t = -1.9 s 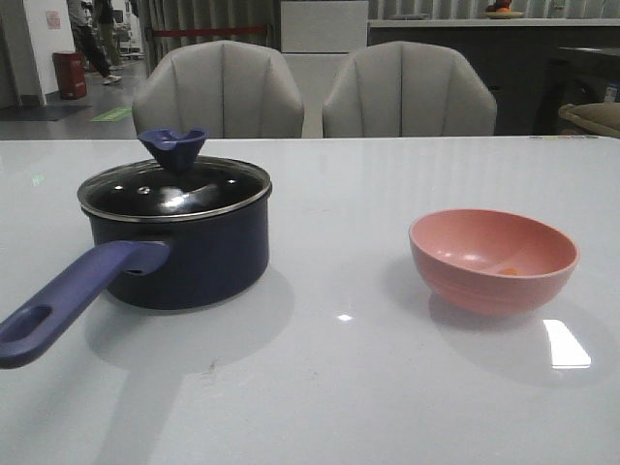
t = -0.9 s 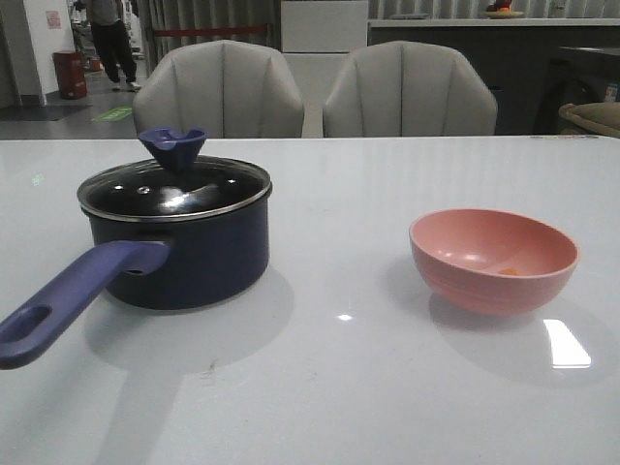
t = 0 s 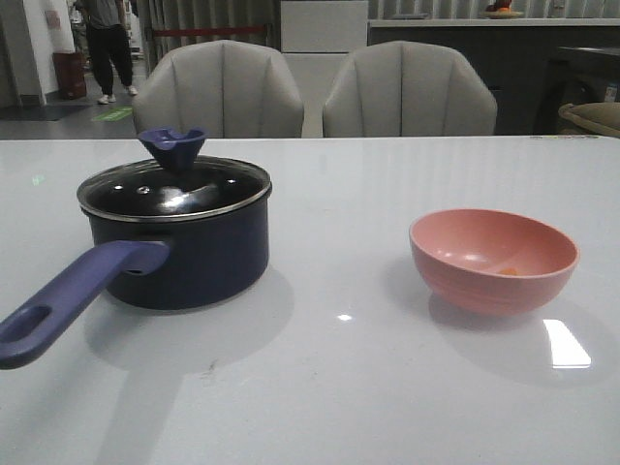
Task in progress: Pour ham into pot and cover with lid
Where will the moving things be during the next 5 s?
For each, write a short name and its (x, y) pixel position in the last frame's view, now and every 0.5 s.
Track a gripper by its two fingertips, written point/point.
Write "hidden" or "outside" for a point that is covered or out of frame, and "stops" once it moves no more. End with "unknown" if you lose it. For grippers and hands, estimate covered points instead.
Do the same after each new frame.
glass lid with blue knob: (174, 182) (174, 182) (174, 182) (174, 182) (175, 183) (178, 180) (112, 119) (27, 155) (4, 238) (8, 284) (12, 279)
robot's left gripper: outside outside outside (181, 86)/(243, 85) (188, 132)/(248, 135) (205, 145)/(248, 146) (183, 82)/(230, 79) outside/(6, 99) outside/(5, 236) outside/(15, 258) outside/(37, 171)

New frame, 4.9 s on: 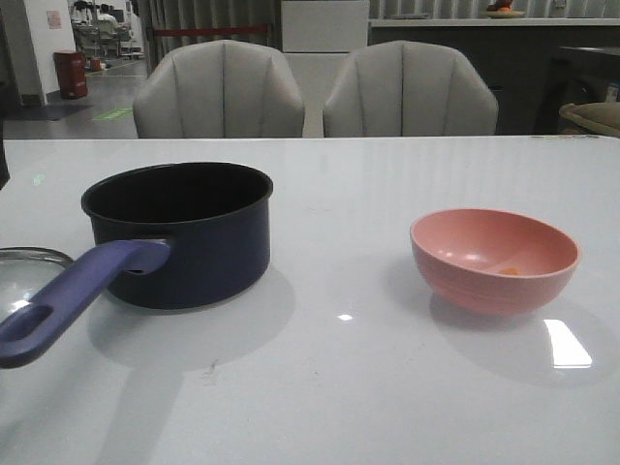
pink bowl: (494, 261) (494, 261) (494, 261) (494, 261) (494, 261) (494, 261) (494, 261) (489, 256) (477, 212) (297, 111) (209, 66)
orange ham slices: (502, 278) (502, 278) (502, 278) (502, 278) (502, 278) (502, 278) (502, 278) (495, 274) (470, 226) (289, 128) (206, 98)
robot's left gripper: outside/(36, 185) outside/(0, 122) outside outside outside outside stops
robot's right gripper: outside outside outside outside outside outside outside (531, 243)/(580, 245) (527, 210)/(547, 212) (352, 84)/(368, 85) (251, 50)/(267, 51)

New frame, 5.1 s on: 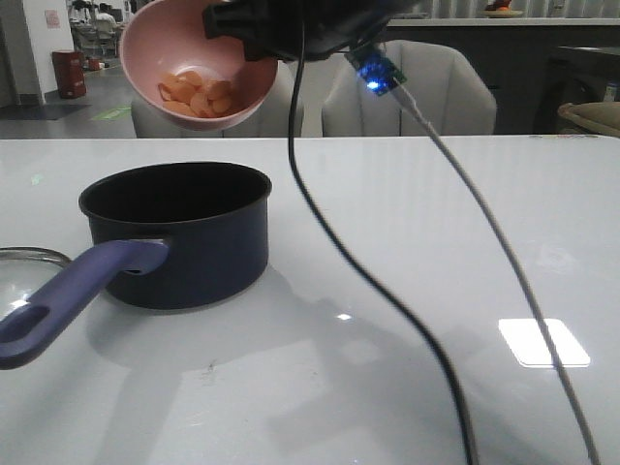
pink bowl: (199, 61) (165, 91) (177, 129) (200, 64) (260, 37) (418, 136) (459, 239) (460, 258) stops
orange ham slices: (197, 95) (181, 160) (199, 205) hidden hidden hidden hidden hidden hidden hidden hidden
robot's right gripper: (245, 50)/(261, 50) (200, 36)/(214, 23) (182, 83)/(189, 63) (265, 14)/(283, 12) outside (476, 118)/(491, 121) (487, 238)/(502, 241) (485, 208)/(521, 211) outside outside outside

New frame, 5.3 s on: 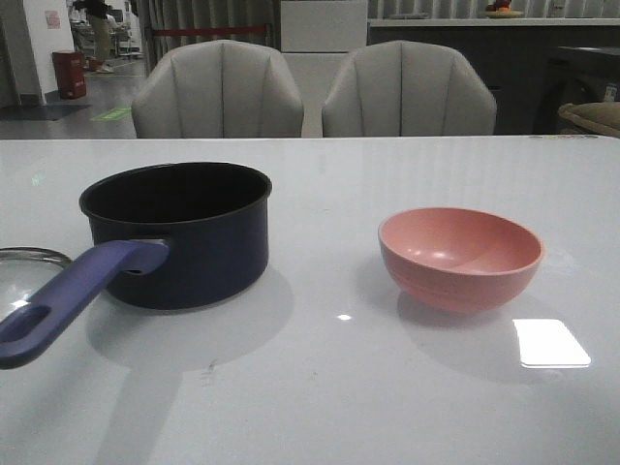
glass lid with blue knob: (12, 279) (12, 279) (12, 279) (12, 279) (12, 279) (10, 278) (14, 207) (74, 148) (167, 172) (176, 170) (168, 167)
robot's left gripper: outside outside outside outside/(32, 191) outside/(45, 238) outside/(42, 252) outside/(46, 209) (92, 88)/(138, 88) (204, 134)/(244, 134) (208, 139)/(247, 141) (197, 131)/(236, 134)

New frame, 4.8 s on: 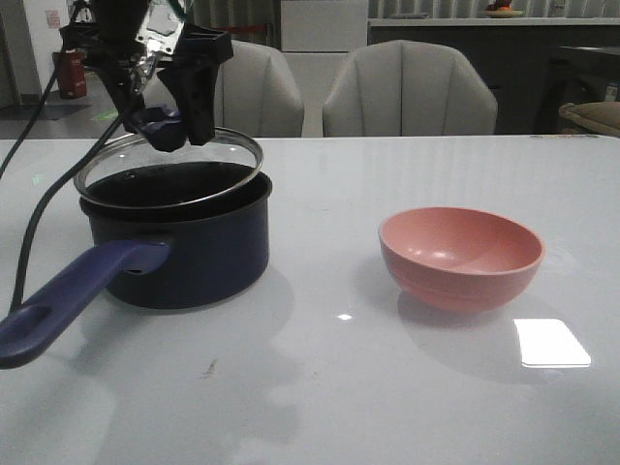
glass lid with blue knob: (169, 163) (167, 174) (170, 180) stops
robot's left gripper: (198, 130)/(237, 134) (197, 139)/(236, 142) (197, 143)/(249, 146) (166, 11)/(224, 7) outside outside outside outside outside stops

